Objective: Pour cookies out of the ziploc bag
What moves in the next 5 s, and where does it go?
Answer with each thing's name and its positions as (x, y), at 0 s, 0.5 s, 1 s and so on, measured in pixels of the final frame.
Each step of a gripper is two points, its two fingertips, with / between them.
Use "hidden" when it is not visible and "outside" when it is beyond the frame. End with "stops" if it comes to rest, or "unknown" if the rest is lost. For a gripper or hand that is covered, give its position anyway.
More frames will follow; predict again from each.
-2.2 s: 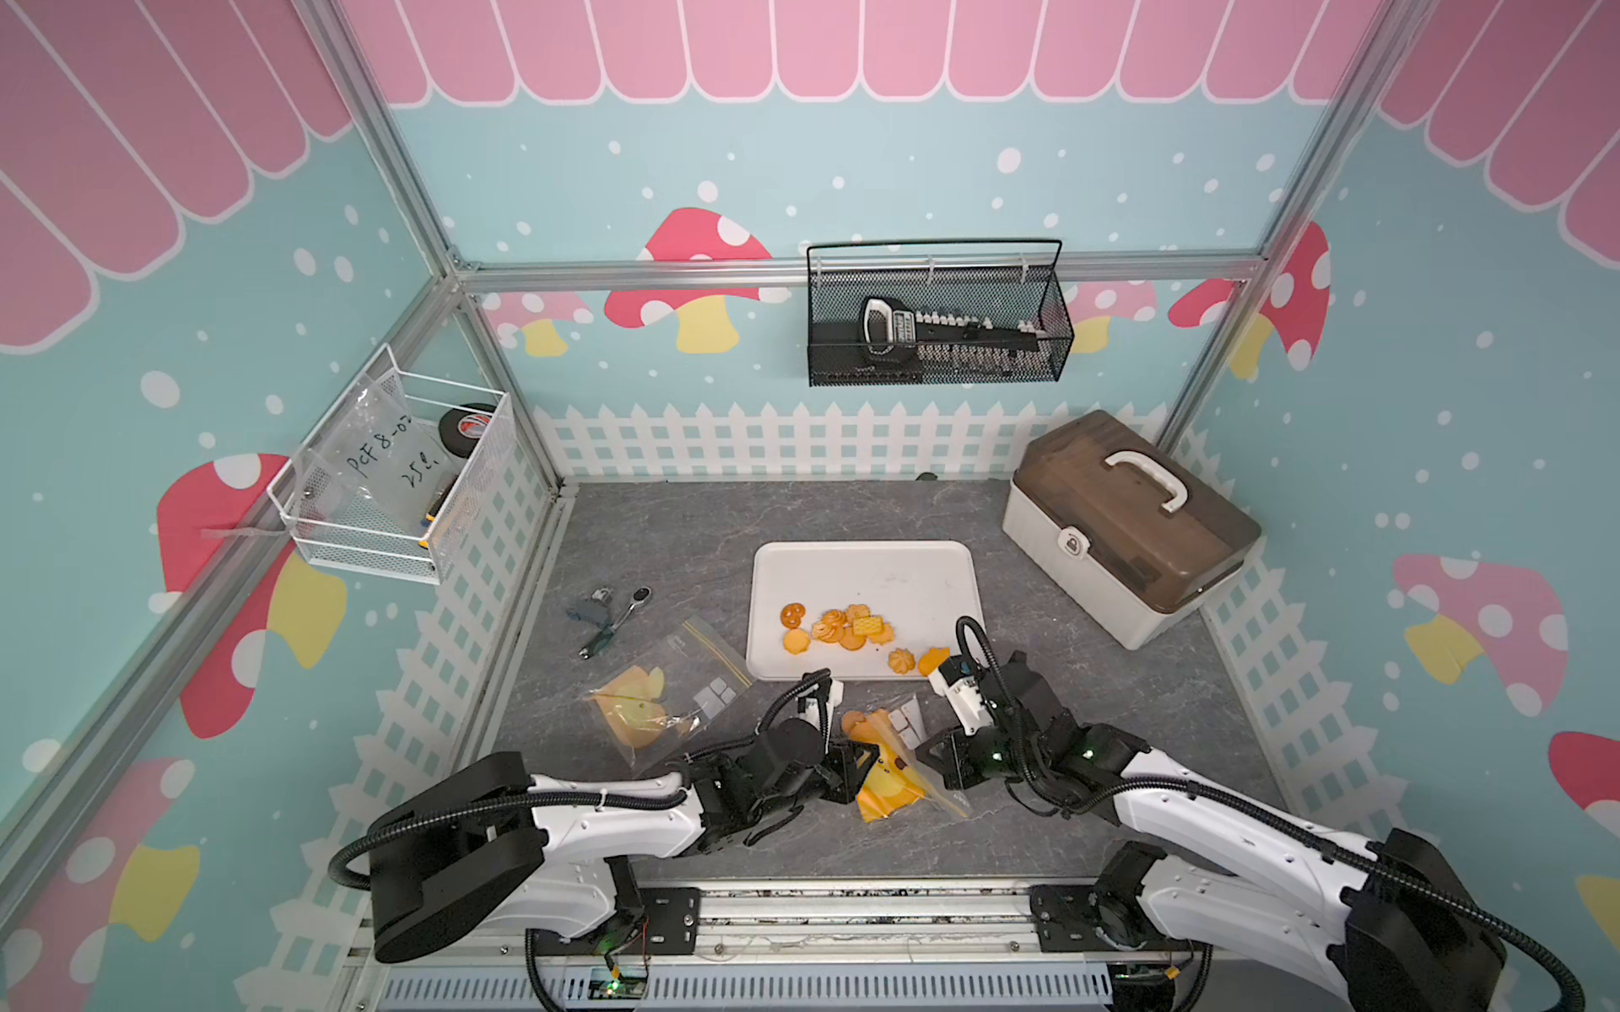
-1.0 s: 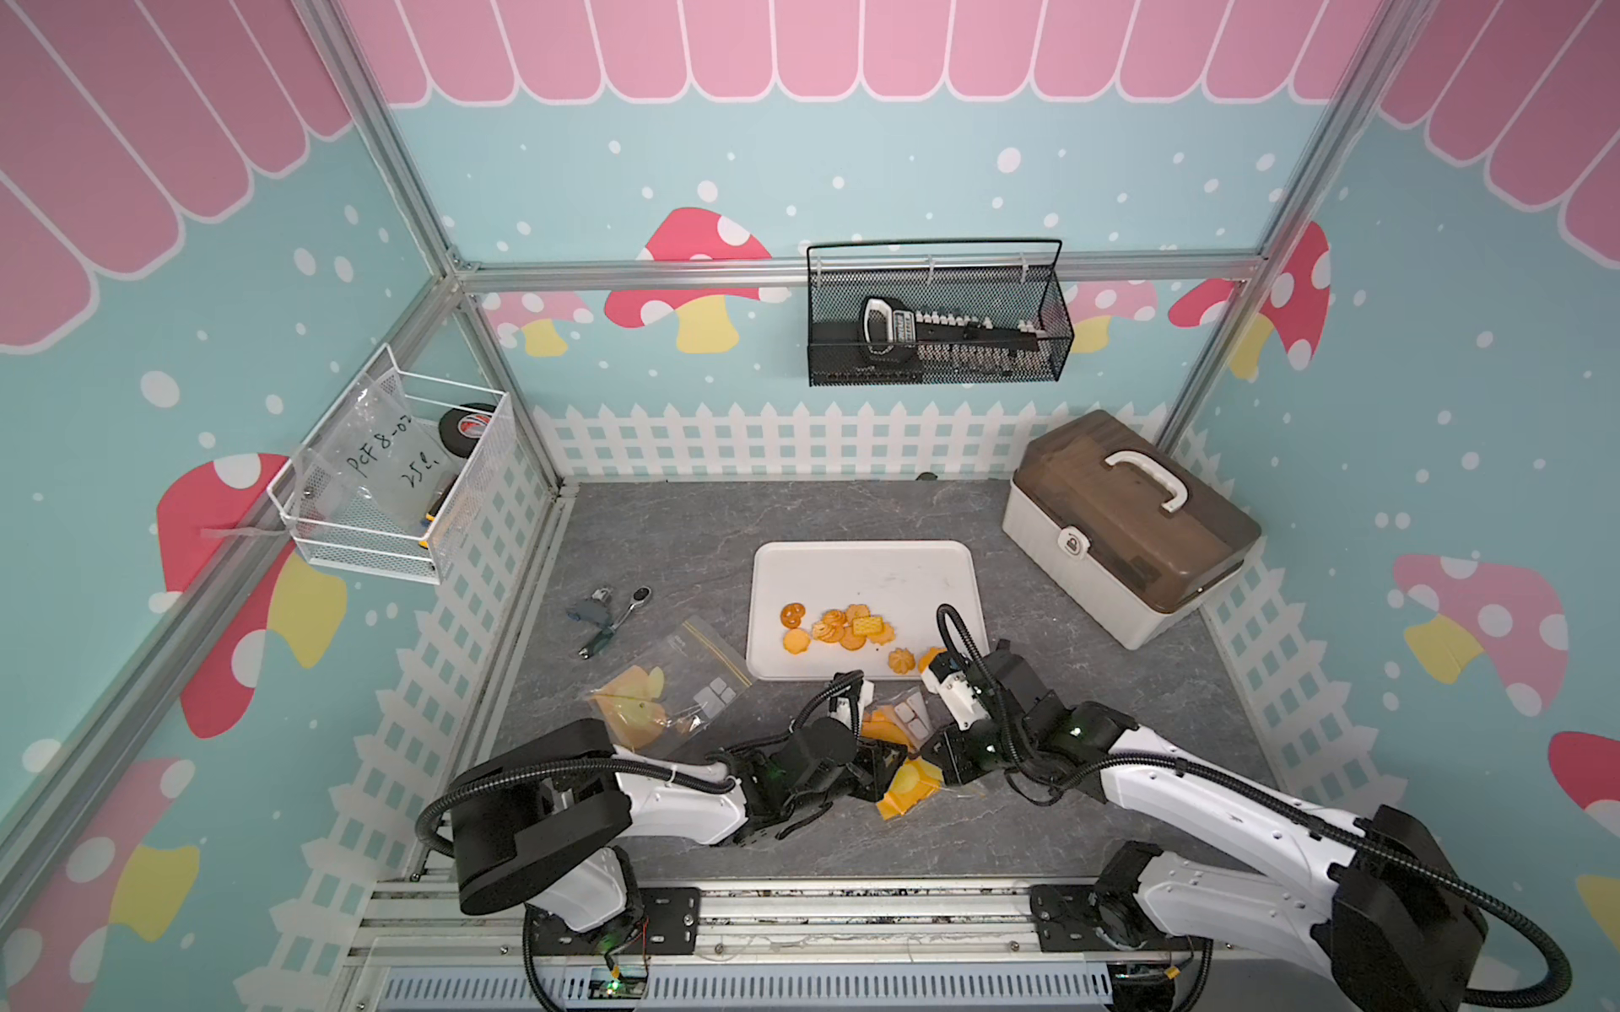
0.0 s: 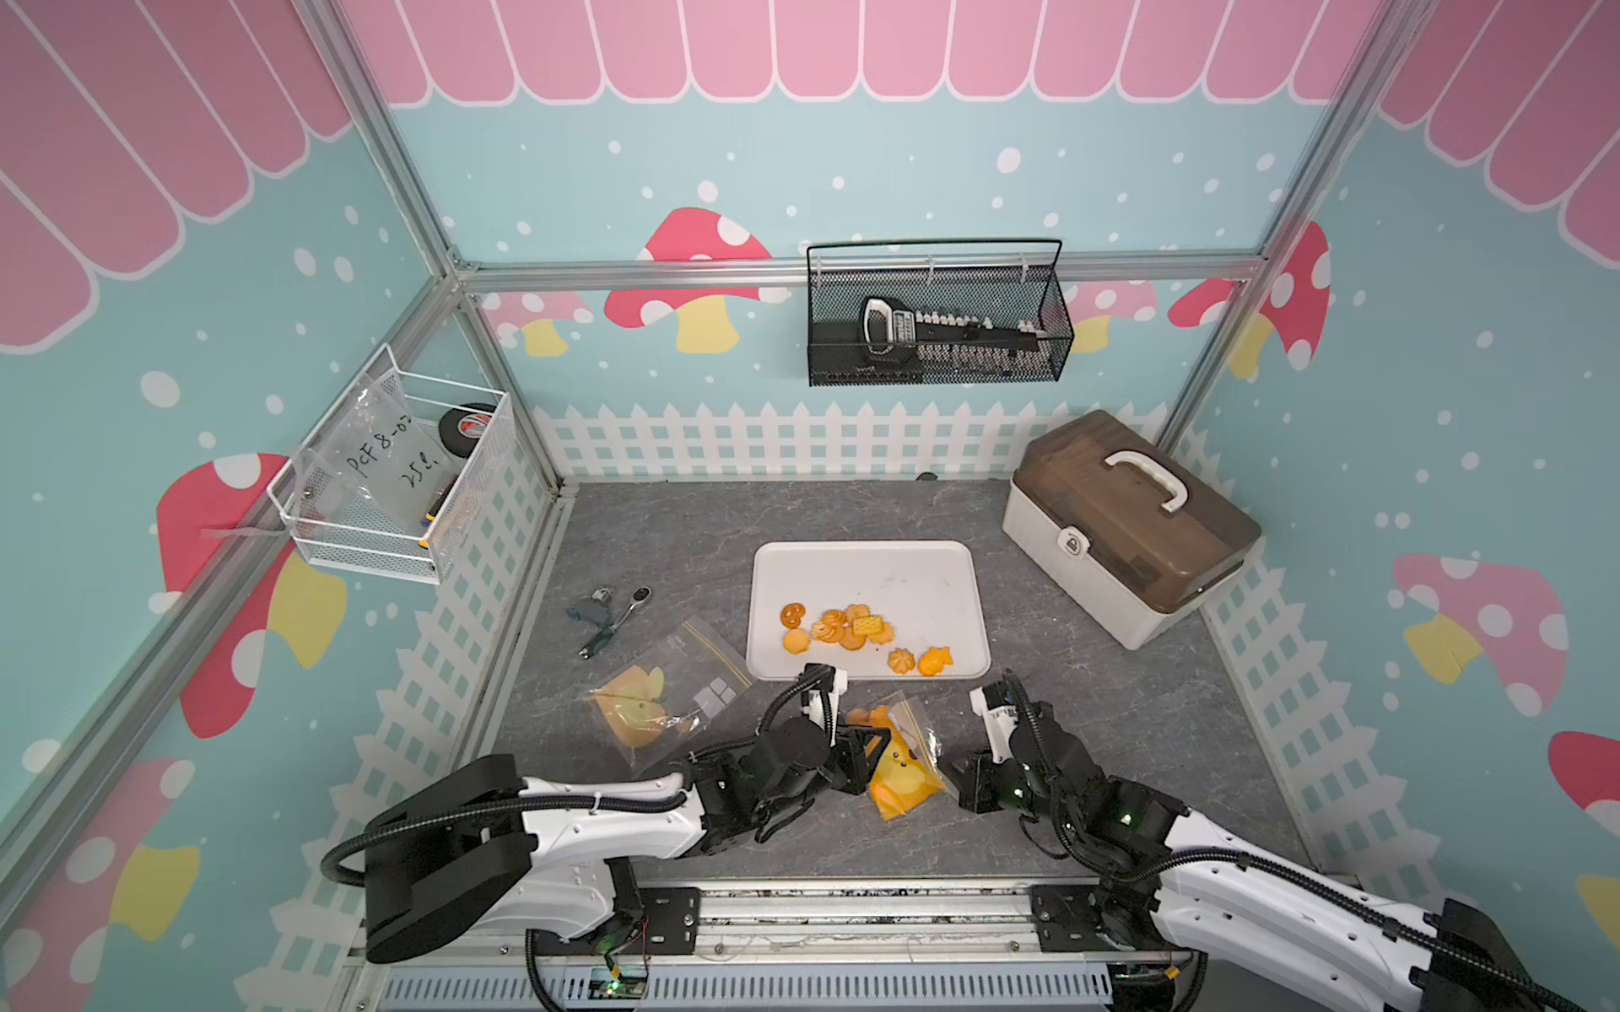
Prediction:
robot's left gripper: (874, 732)/(890, 735) (920, 724)/(936, 728) (925, 731)/(939, 734) (855, 695)/(869, 698) (798, 700)/(813, 702) (813, 713)/(830, 715) (822, 719)/(840, 722) (827, 724)/(845, 727) (839, 724)/(857, 728) (844, 723)/(862, 727) (852, 730)/(869, 734)

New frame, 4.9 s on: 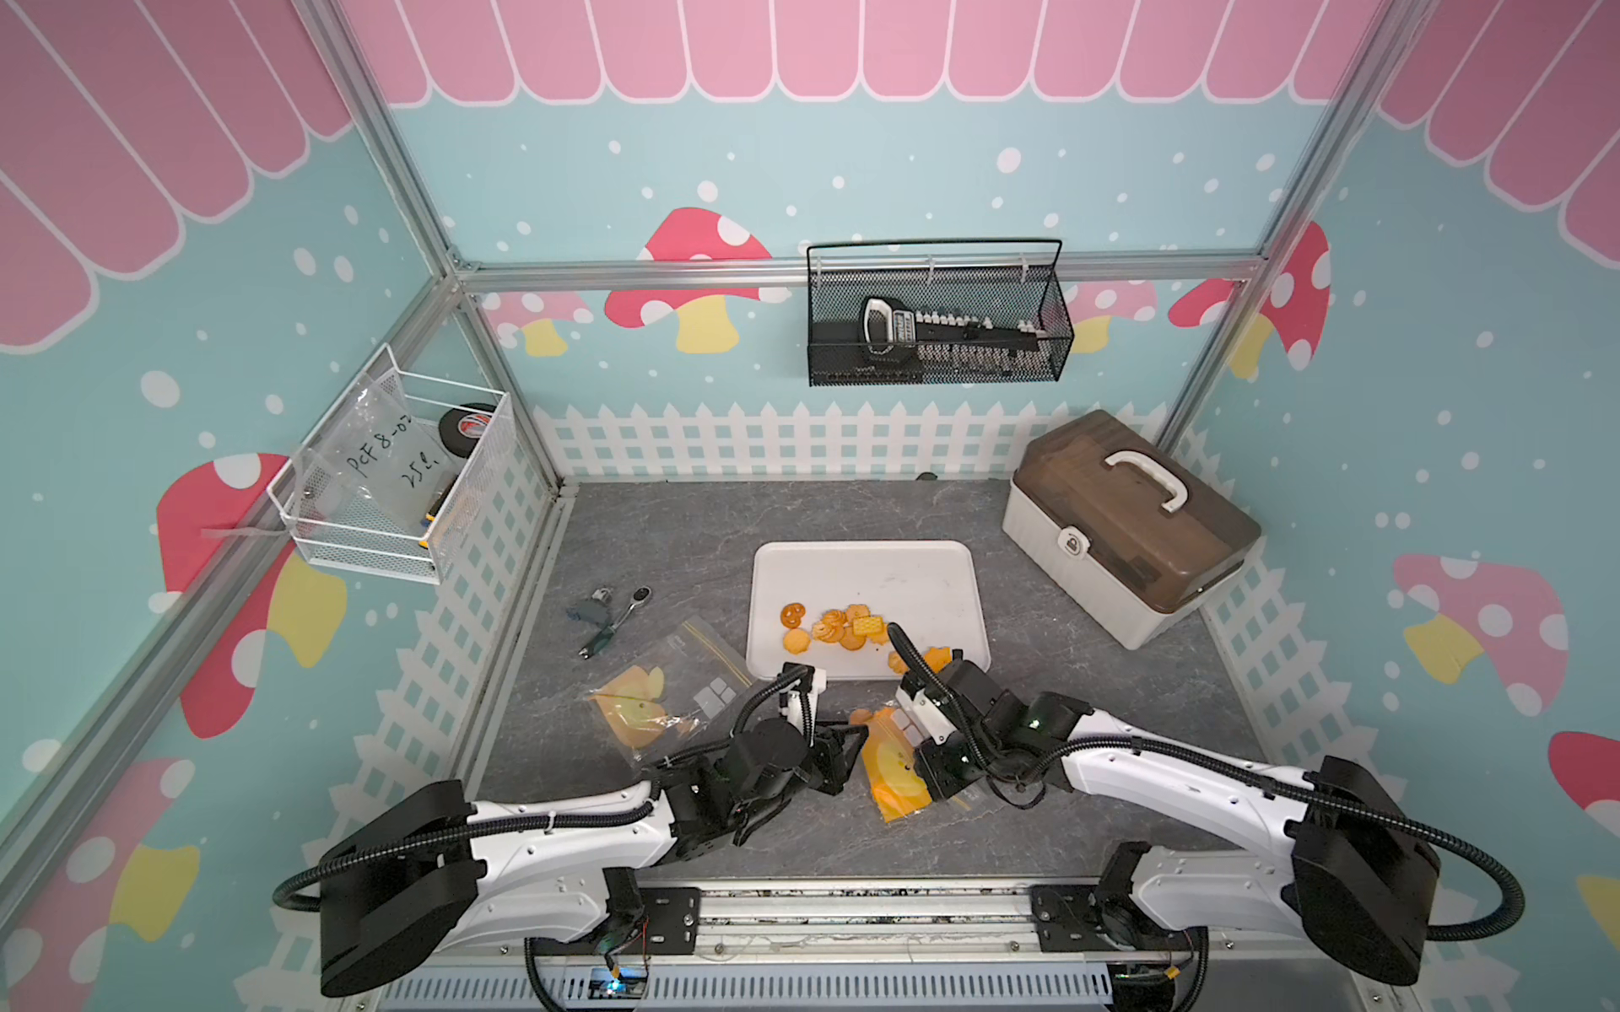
robot's right gripper: (916, 770)/(918, 769) (911, 718)/(913, 717) (917, 749)/(926, 745) (921, 789)/(932, 782) (914, 789)/(929, 779) stops

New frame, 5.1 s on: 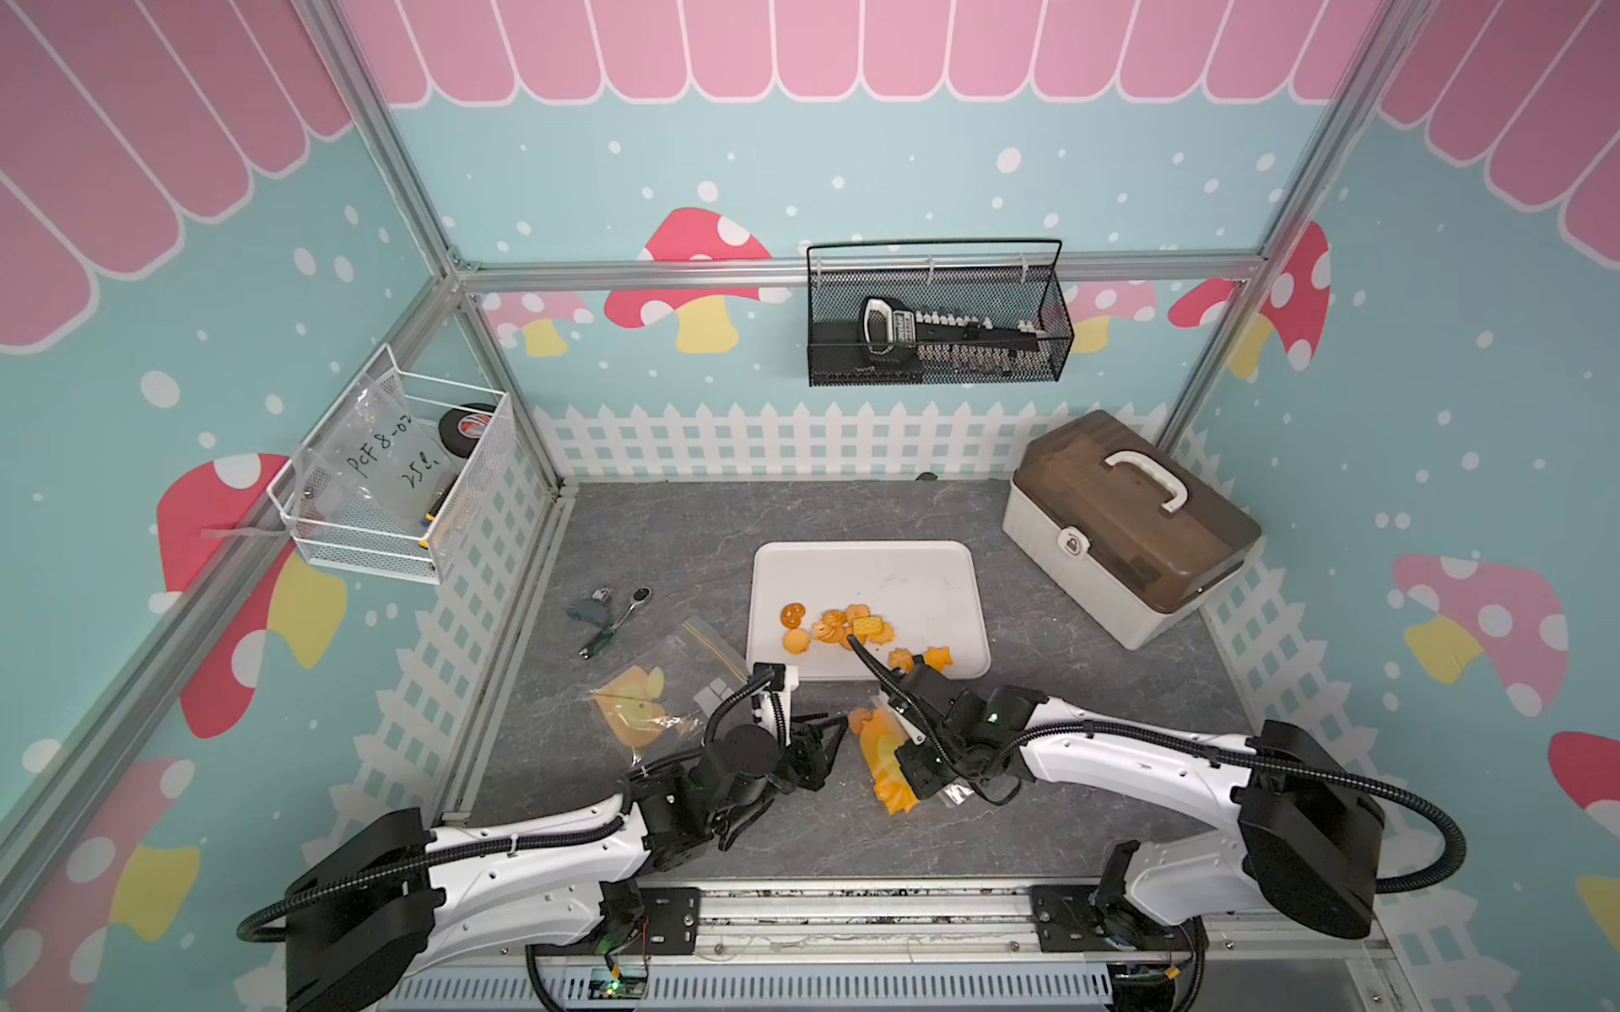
clear ziploc bag of cookies: (901, 759) (896, 731) (910, 691) (884, 742) stops
robot's left gripper: (828, 718)/(846, 721) (811, 719)/(829, 722) (805, 717)/(822, 719) (827, 733)/(845, 736) (853, 736)/(870, 739) (848, 740)/(864, 742) (842, 749)/(856, 750) (863, 749)/(876, 750) (870, 751)/(883, 752) (878, 743)/(895, 746) (874, 741)/(895, 745)
robot's right gripper: (913, 764)/(915, 763) (923, 702)/(925, 701) (898, 693)/(900, 691) (892, 748)/(894, 747) (881, 755)/(891, 749) (879, 733)/(889, 729) (894, 729)/(903, 726) (911, 746)/(919, 743) (888, 745)/(894, 743) stops

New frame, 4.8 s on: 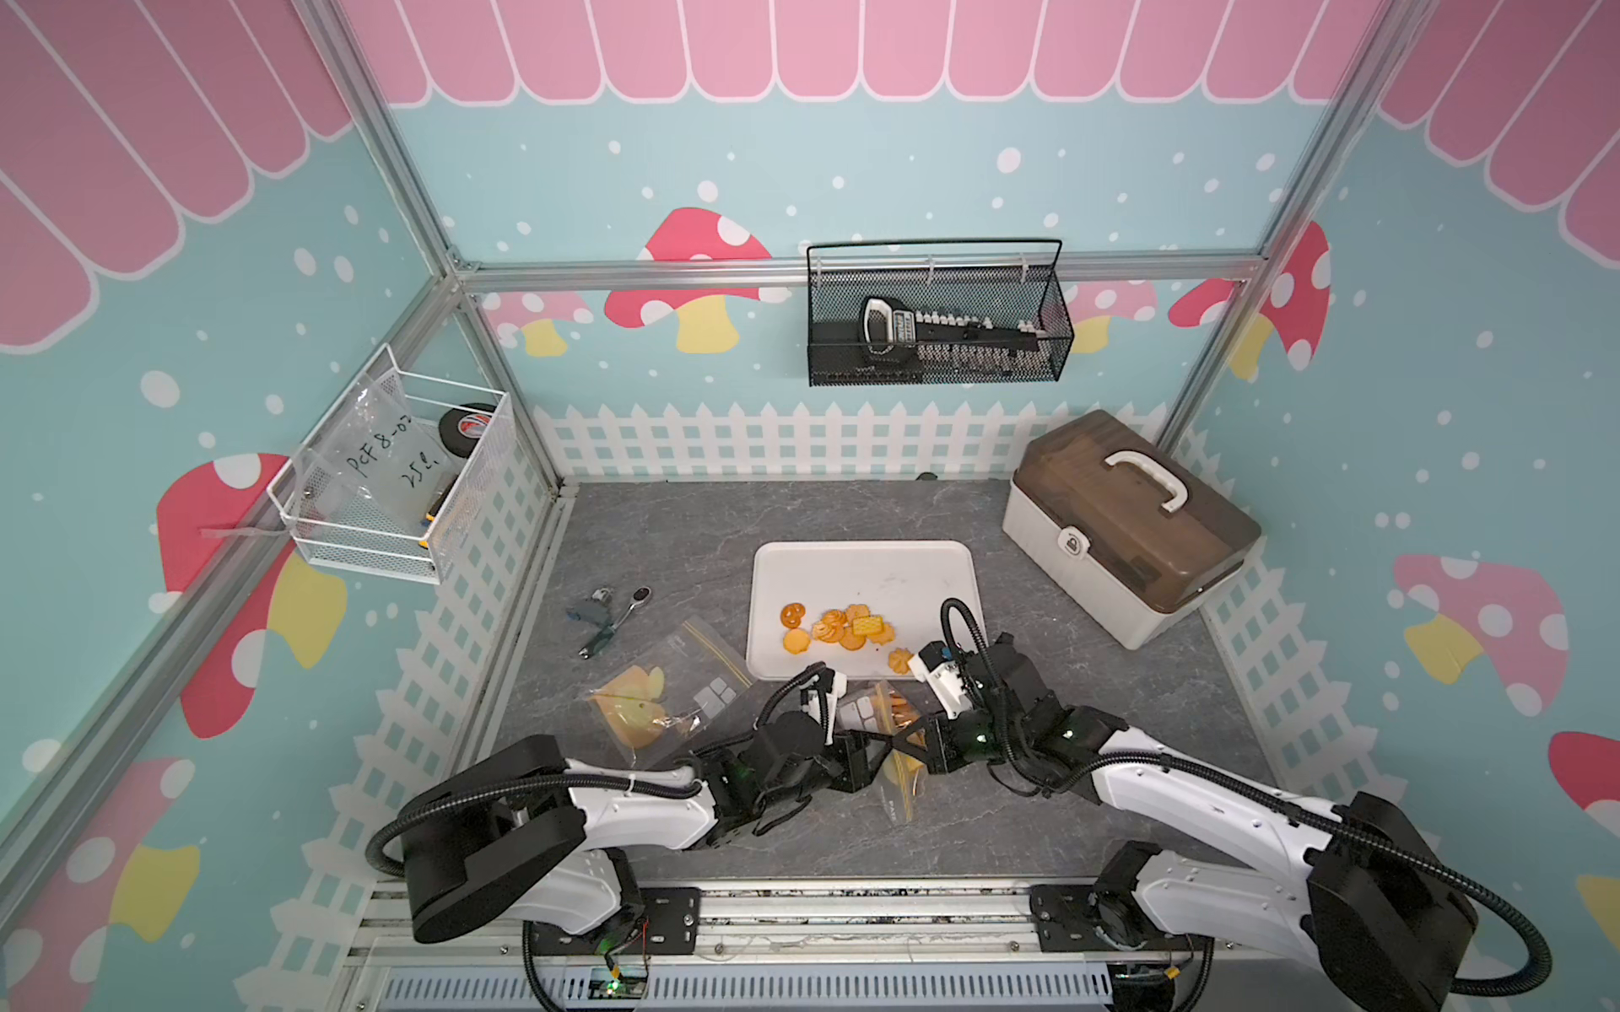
robot's left gripper: (871, 740)/(893, 743) (863, 729)/(884, 730) (883, 733)/(887, 734) (886, 733)/(886, 733) (888, 735)/(888, 735) (891, 735)/(891, 735) (891, 739)/(898, 740) (889, 746)/(896, 748) (893, 753)/(897, 754) (890, 741)/(906, 744) (906, 744)/(906, 744)

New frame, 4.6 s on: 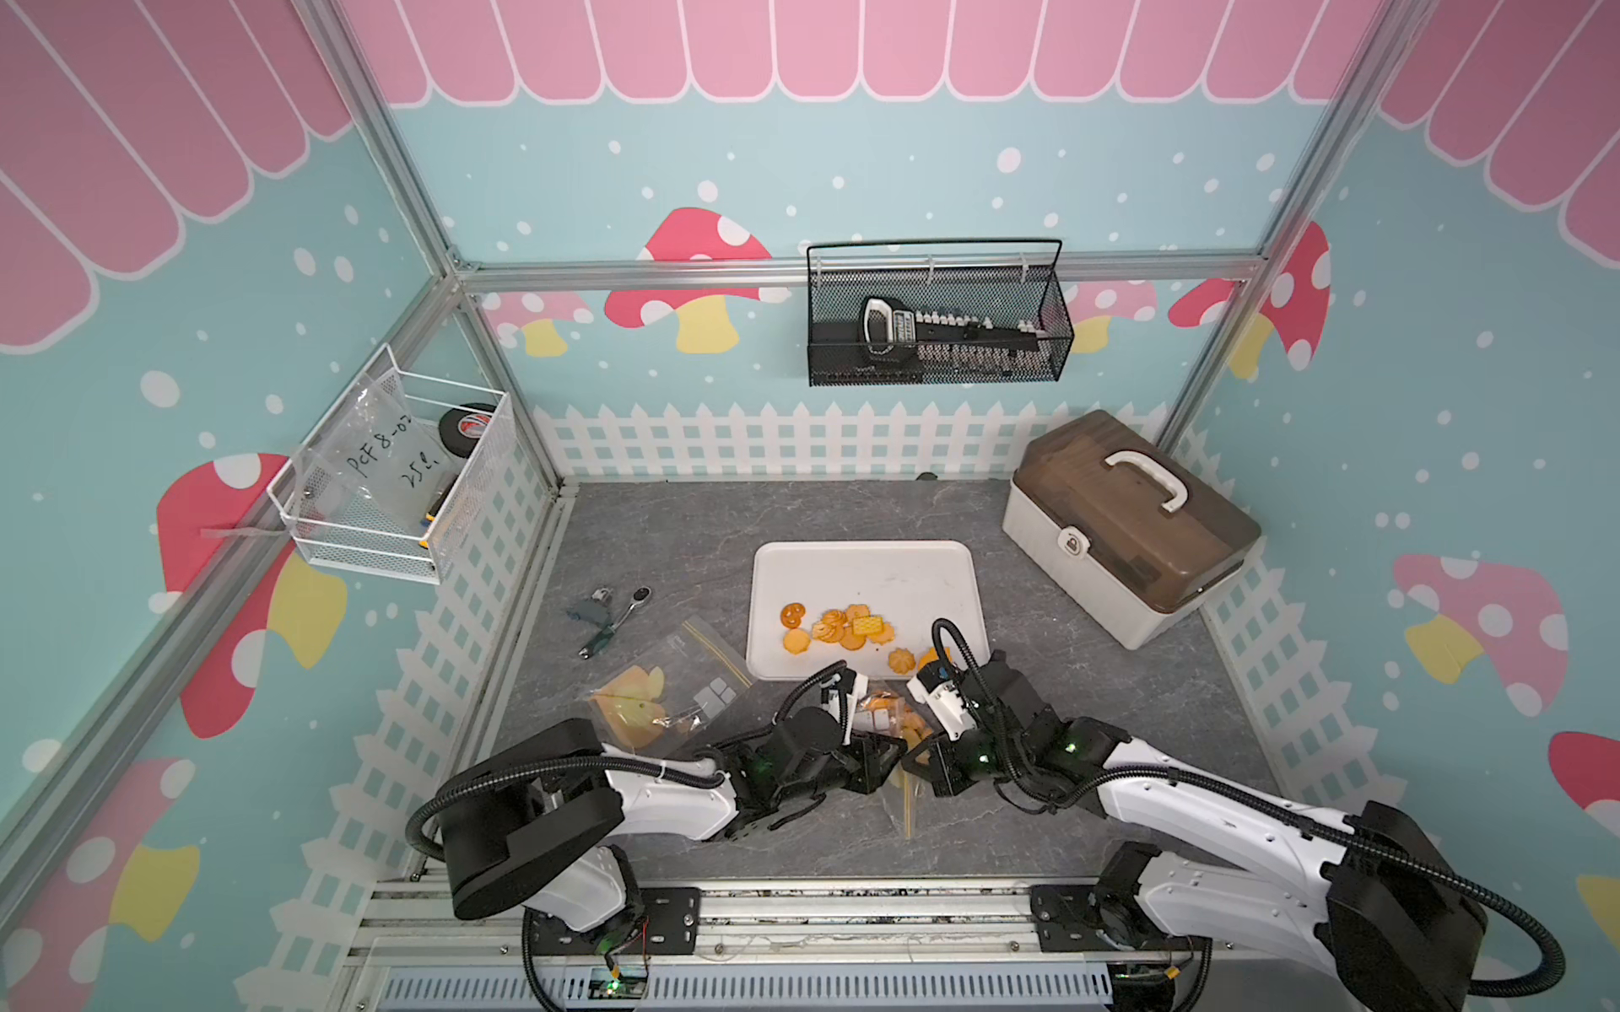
robot's left gripper: (891, 745)/(906, 747) (905, 744)/(905, 744) (906, 742)/(906, 742) (906, 742)/(907, 742) (895, 743)/(908, 745) (903, 754)/(903, 755) (905, 747)/(905, 747) (903, 745)/(903, 745) (900, 746)/(900, 746) (901, 743)/(901, 743) (863, 715)/(863, 715)
robot's right gripper: (902, 764)/(904, 763) (904, 767)/(913, 762) (907, 758)/(921, 753) (904, 762)/(905, 761) (907, 762)/(908, 761) (908, 766)/(910, 765) (923, 759)/(933, 756) (909, 751)/(925, 745) (909, 753)/(921, 749) (907, 749)/(908, 749) (915, 692)/(917, 691)

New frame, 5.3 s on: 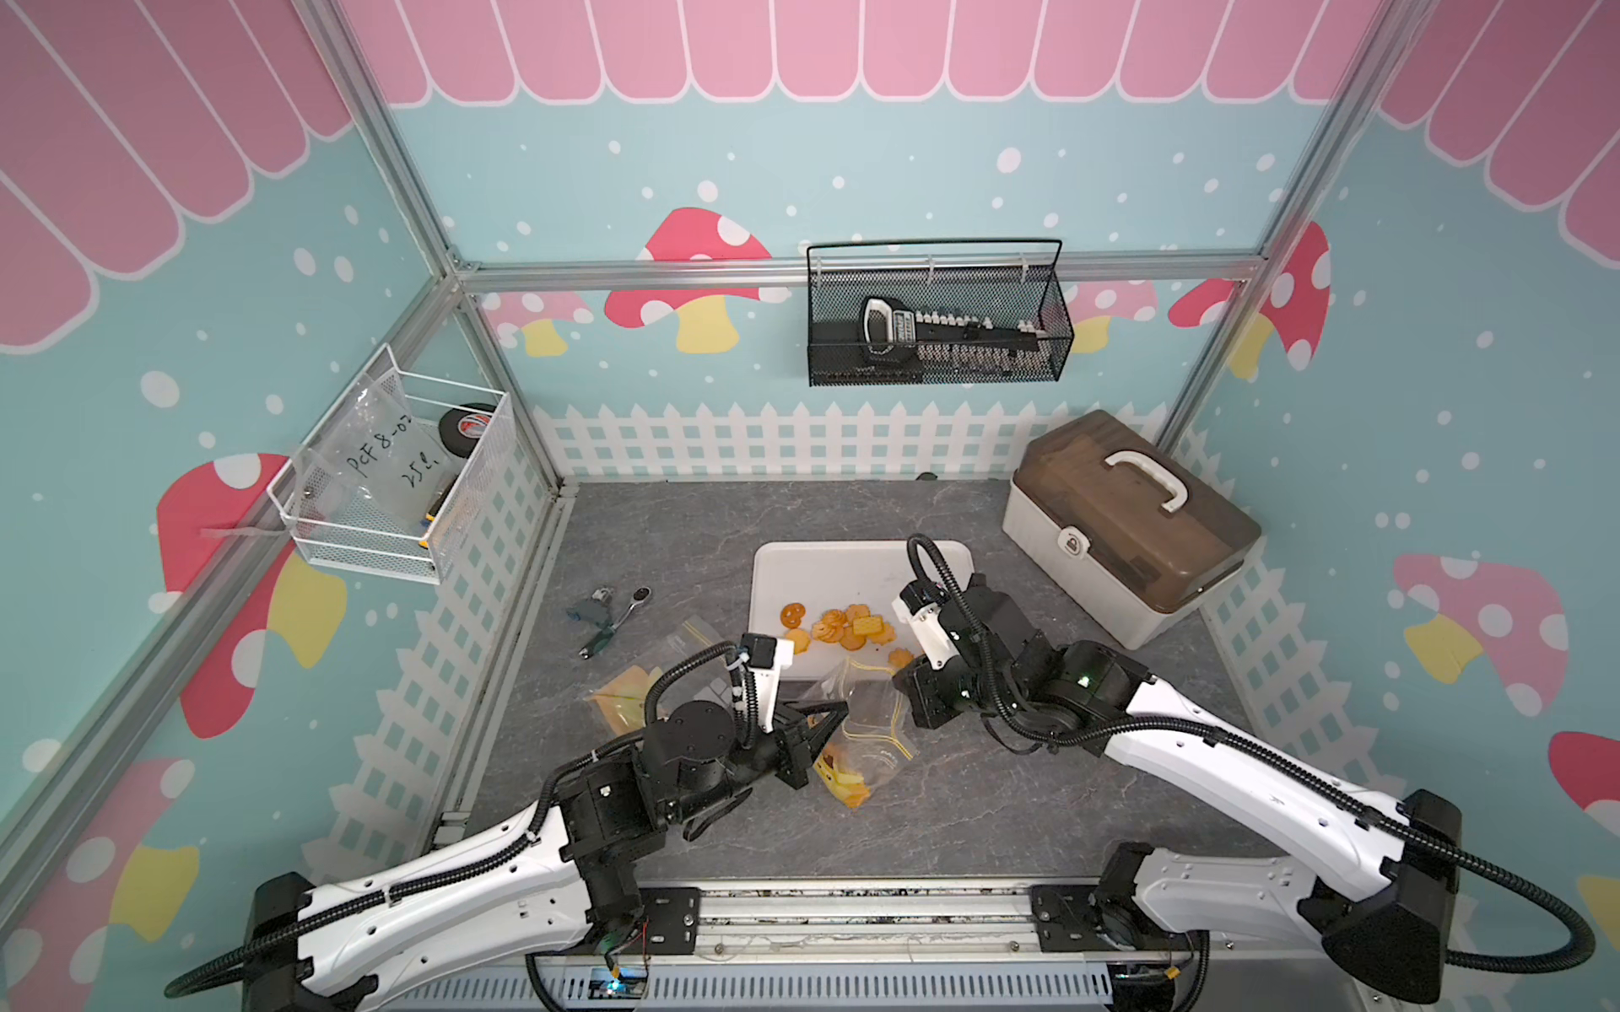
clear ziploc bag of cookies: (861, 731) (894, 703) (901, 698) (863, 706) (871, 711) (894, 708) (894, 708) (892, 708) (882, 697) (854, 665) (805, 627)
robot's left gripper: (845, 707)/(845, 707) (836, 702)/(836, 702) (788, 687)/(815, 692) (715, 677)/(758, 674) (723, 693)/(765, 687) (752, 697)/(785, 691) (787, 706)/(815, 703) (790, 702)/(818, 699) (787, 693)/(814, 690) (740, 668)/(767, 659) (727, 658)/(754, 648)
robot's right gripper: (896, 679)/(898, 678) (909, 665)/(911, 664) (919, 663)/(921, 662) (847, 649)/(849, 648) (918, 681)/(920, 680) (955, 663)/(972, 659) (934, 675)/(956, 667) (920, 689)/(942, 681) (893, 682)/(895, 682) (832, 584)/(833, 583) (821, 574)/(823, 574)

